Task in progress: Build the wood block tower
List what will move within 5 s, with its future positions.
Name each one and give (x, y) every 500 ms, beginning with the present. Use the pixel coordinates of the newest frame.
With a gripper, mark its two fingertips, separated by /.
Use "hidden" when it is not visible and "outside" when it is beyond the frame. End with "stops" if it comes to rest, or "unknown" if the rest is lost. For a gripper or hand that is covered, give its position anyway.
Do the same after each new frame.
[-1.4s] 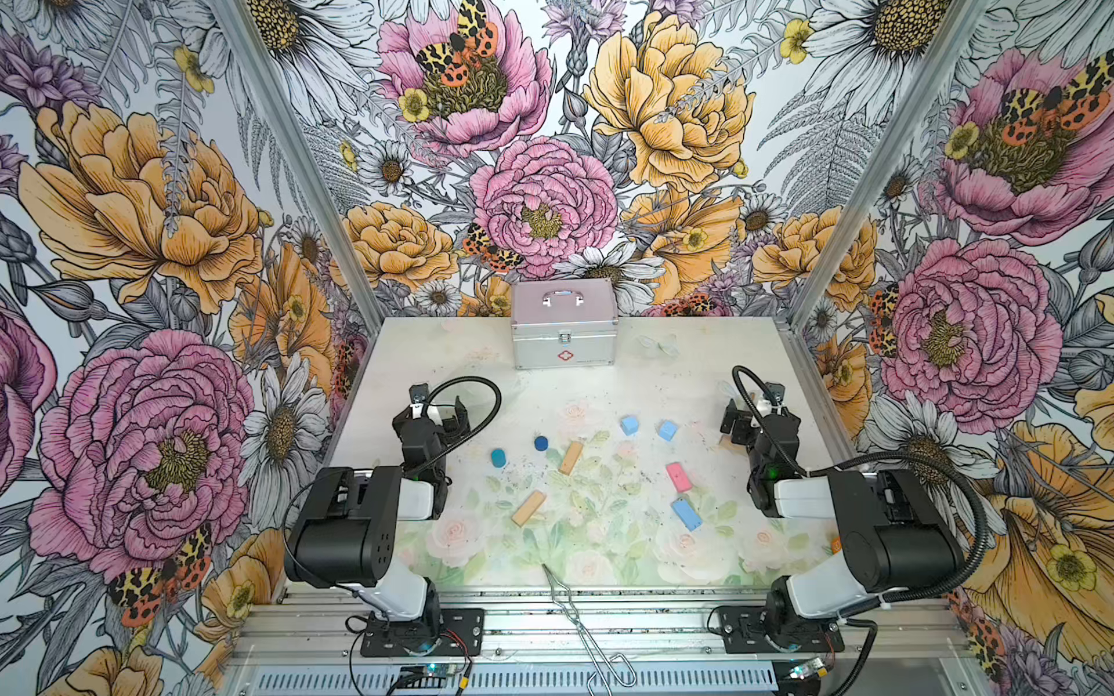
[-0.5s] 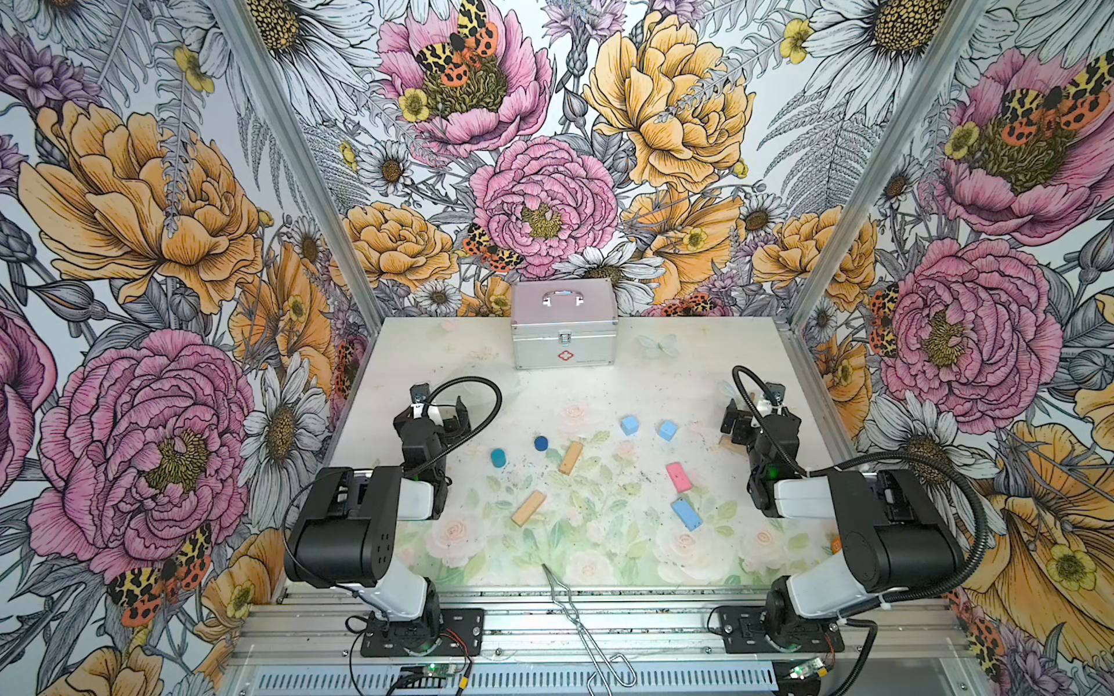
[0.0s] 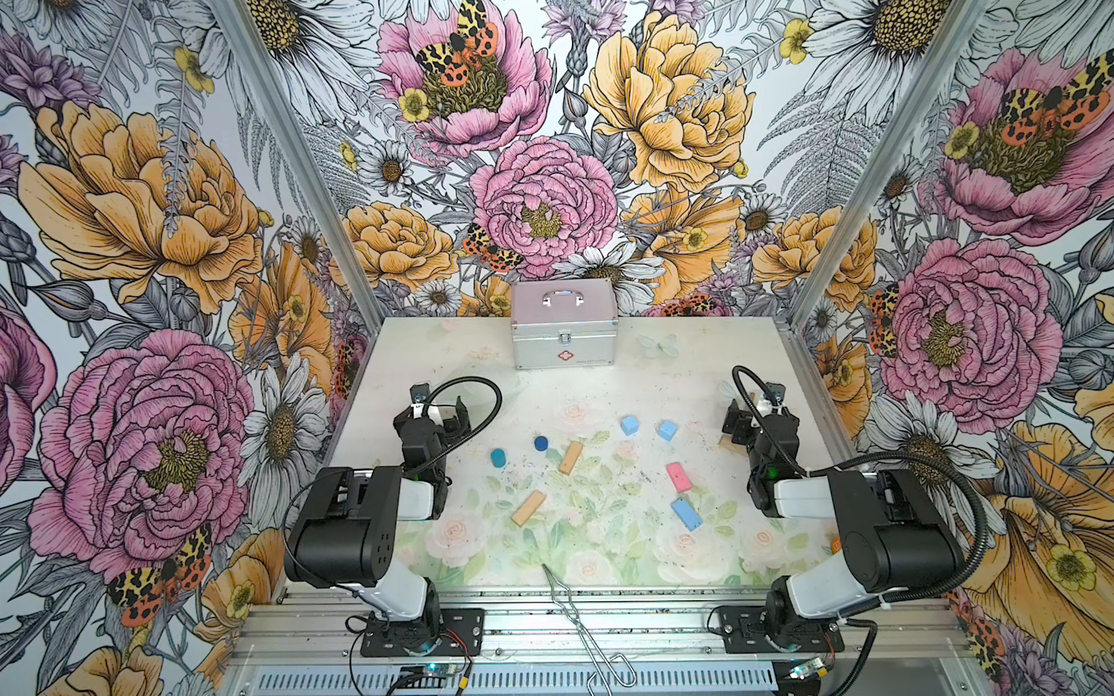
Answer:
left gripper: (418, 398)/(460, 398) (426, 394)/(469, 394) (435, 390)/(479, 390) (442, 386)/(487, 386) (436, 386)/(481, 386) stops
right gripper: (731, 402)/(771, 402) (688, 416)/(723, 408) (644, 429)/(675, 414) (600, 444)/(627, 423) (573, 459)/(595, 437) (565, 468)/(584, 442) (563, 473)/(580, 443) (564, 473)/(578, 444) (565, 470)/(581, 442) (570, 465)/(588, 438) (571, 463)/(591, 437)

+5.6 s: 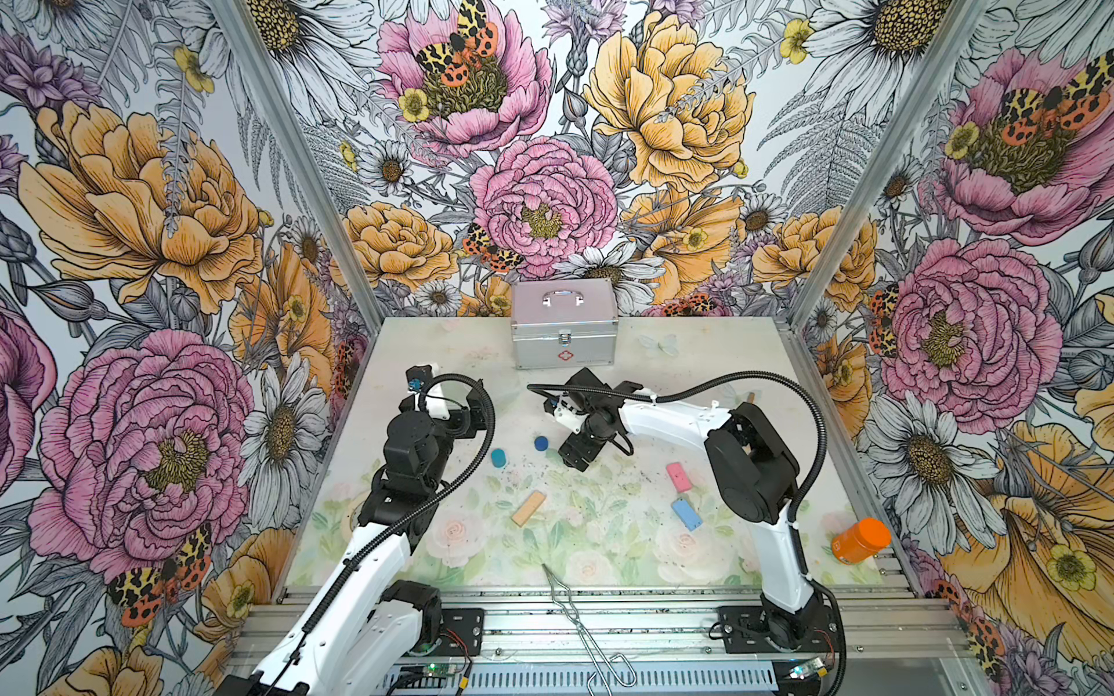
right gripper: (573, 465)/(592, 438) (574, 465)/(595, 438) (574, 458)/(604, 437) (577, 449)/(612, 438) (579, 444)/(619, 439) (578, 444)/(622, 439) (576, 444)/(624, 440) (577, 444)/(632, 441) (585, 430)/(640, 424) (620, 426)/(661, 421) (623, 429)/(654, 423)

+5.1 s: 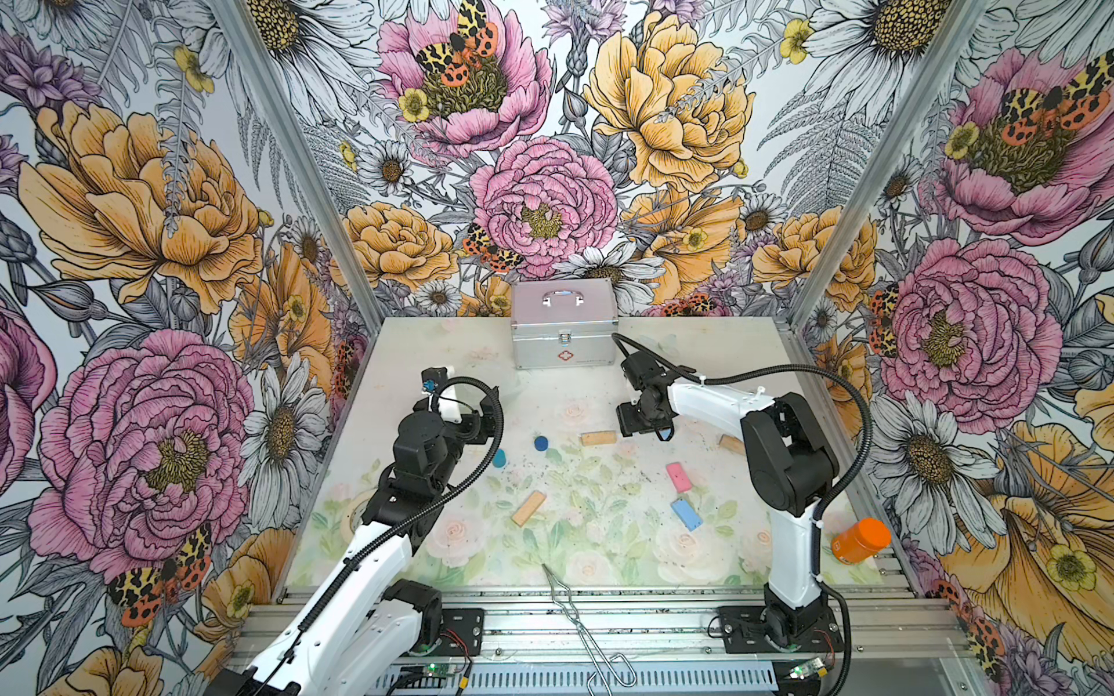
left gripper: (449, 390)/(496, 390) (450, 390)/(497, 390) (453, 390)/(500, 390) (456, 390)/(503, 390) (491, 408)/(531, 412) (517, 469)/(546, 472) (511, 507)/(549, 484) (506, 523)/(550, 490) stops
right gripper: (623, 430)/(653, 423) (628, 422)/(650, 416) (633, 419)/(659, 414) (637, 418)/(669, 414) (647, 387)/(684, 387) (648, 380)/(680, 384) (645, 391)/(676, 397) stops

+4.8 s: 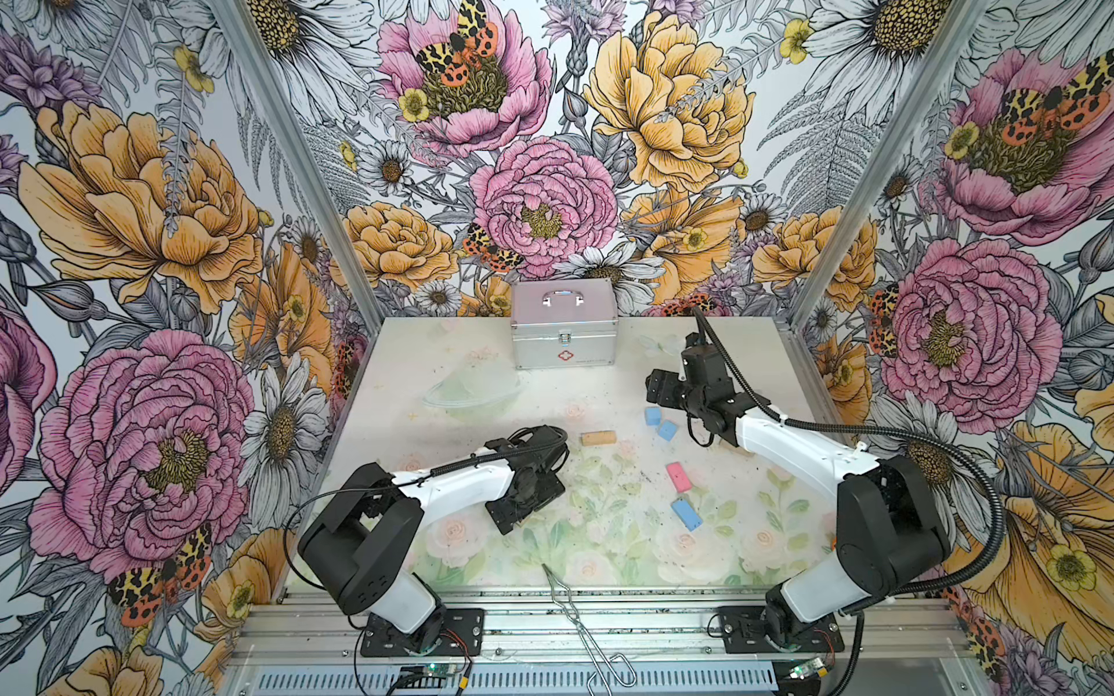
plain wooden block: hidden hidden (535, 505) (558, 487) (585, 468) (597, 461) (602, 459) stops
left gripper: (508, 527)/(557, 492) (514, 524)/(549, 497) (521, 515)/(552, 497) (539, 493)/(575, 484) (565, 471)/(603, 467) (578, 462)/(617, 461) (580, 458)/(622, 459) (579, 449)/(626, 454) (584, 442)/(621, 444) (573, 466)/(591, 461) (569, 480)/(575, 472)
right gripper: (649, 393)/(681, 398) (650, 394)/(682, 400) (650, 396)/(682, 401) (653, 398)/(685, 404) (664, 400)/(695, 406) (669, 401)/(701, 408) (670, 402)/(701, 409) (671, 402)/(702, 409) (668, 406)/(698, 413) (643, 423)/(658, 431) (628, 437)/(632, 445)

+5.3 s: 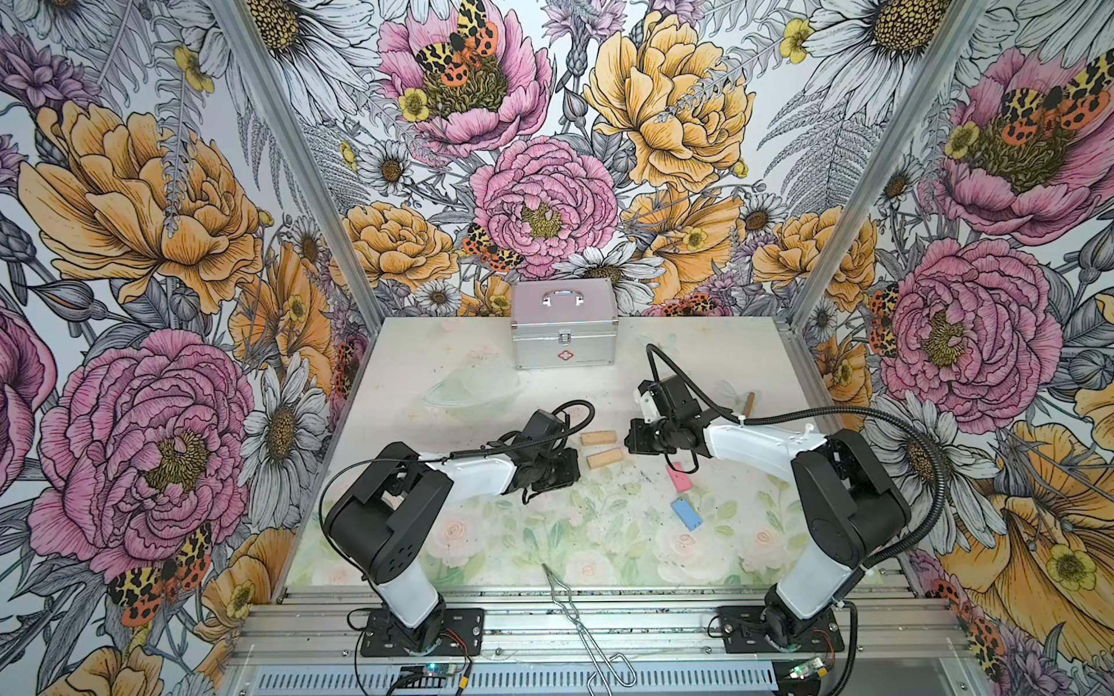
left gripper: (571, 478)/(578, 472) (578, 475)/(583, 468) (582, 473)/(587, 466) (583, 469)/(586, 462) (581, 465)/(584, 458) (580, 461)/(583, 454) (580, 459)/(583, 452) stops

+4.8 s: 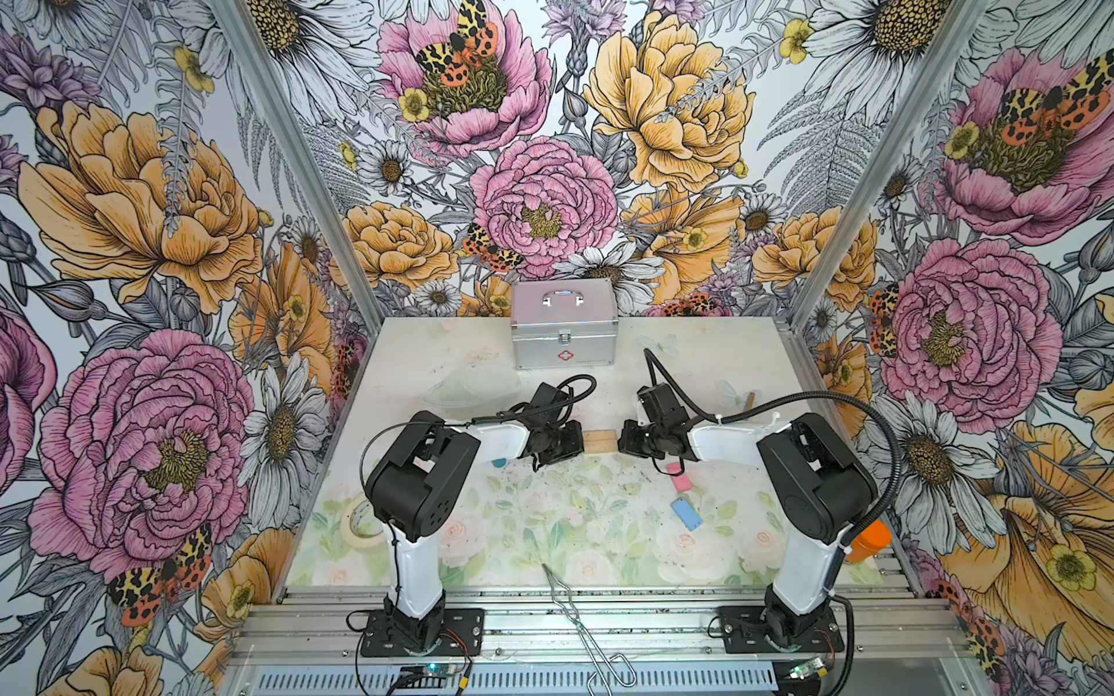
left gripper: (581, 451)/(583, 444) (581, 451)/(583, 444) (580, 451)/(581, 444) (580, 451)/(582, 444) (580, 451)/(583, 444) (565, 436)/(570, 430) (540, 412)/(547, 408) (513, 393)/(522, 390) (498, 396)/(508, 394) stops
right gripper: (616, 442)/(620, 449) (616, 442)/(620, 449) (616, 442)/(620, 449) (617, 443)/(620, 449) (618, 443)/(621, 450) (633, 441)/(637, 450) (657, 437)/(662, 448) (675, 445)/(682, 458) (672, 468)/(681, 485) stops

